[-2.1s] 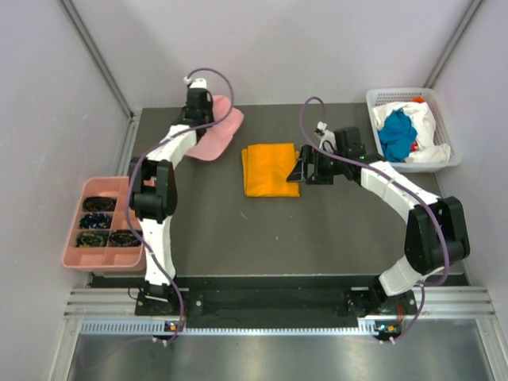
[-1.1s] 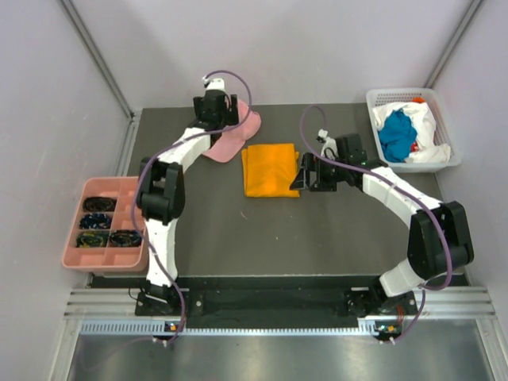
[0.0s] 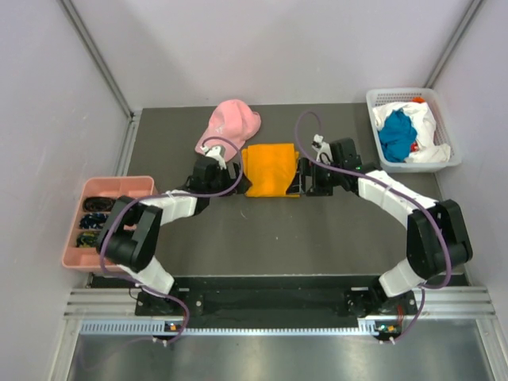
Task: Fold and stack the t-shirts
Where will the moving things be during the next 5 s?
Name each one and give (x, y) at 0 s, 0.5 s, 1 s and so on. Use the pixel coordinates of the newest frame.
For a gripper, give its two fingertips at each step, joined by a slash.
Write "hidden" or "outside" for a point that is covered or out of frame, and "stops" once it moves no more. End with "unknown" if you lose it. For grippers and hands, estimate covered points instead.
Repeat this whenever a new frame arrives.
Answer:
folded orange t-shirt: (271, 170) (271, 170) (271, 170) (273, 170) (275, 171) (263, 176) (254, 170) (232, 151) (209, 134) (187, 127) (168, 129)
robot's left gripper: (230, 186)/(250, 183) (231, 170)/(245, 163) (246, 170)/(258, 164) (253, 169)/(261, 166) (259, 171)/(259, 171) (245, 177)/(245, 177) (238, 161)/(238, 161) (225, 144)/(225, 144) (205, 119)/(205, 119) (179, 109)/(179, 109) (161, 121)/(161, 121)
robot's right gripper: (287, 192)/(305, 194) (287, 194)/(306, 196) (284, 181)/(305, 185) (283, 178)/(303, 181) (283, 180)/(304, 184) (284, 187)/(304, 191) (283, 189)/(303, 193) (283, 191)/(302, 195) (282, 191)/(301, 195) (279, 191)/(297, 195) (277, 187)/(296, 192)

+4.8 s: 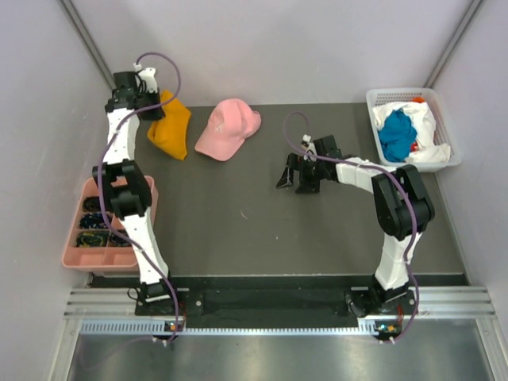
folded orange t-shirt: (169, 126) (167, 134) (163, 133) (159, 135) (154, 136) stops
robot's left gripper: (164, 115)/(164, 115) (161, 127)/(161, 127) (151, 127)/(151, 127) (146, 133)/(146, 133) (132, 139)/(143, 138) (118, 142)/(141, 140) (108, 128)/(132, 122) (136, 114)/(159, 108) (173, 116)/(199, 110) (193, 142)/(219, 139) (188, 179)/(215, 175)
robot's right gripper: (277, 187)/(295, 192) (277, 187)/(296, 192) (275, 184)/(293, 189) (274, 183)/(292, 188) (273, 182)/(290, 187) (272, 182)/(289, 187) (272, 183)/(289, 187) (277, 188)/(295, 193) (288, 183)/(309, 184) (314, 189)/(339, 189) (329, 199)/(356, 201)

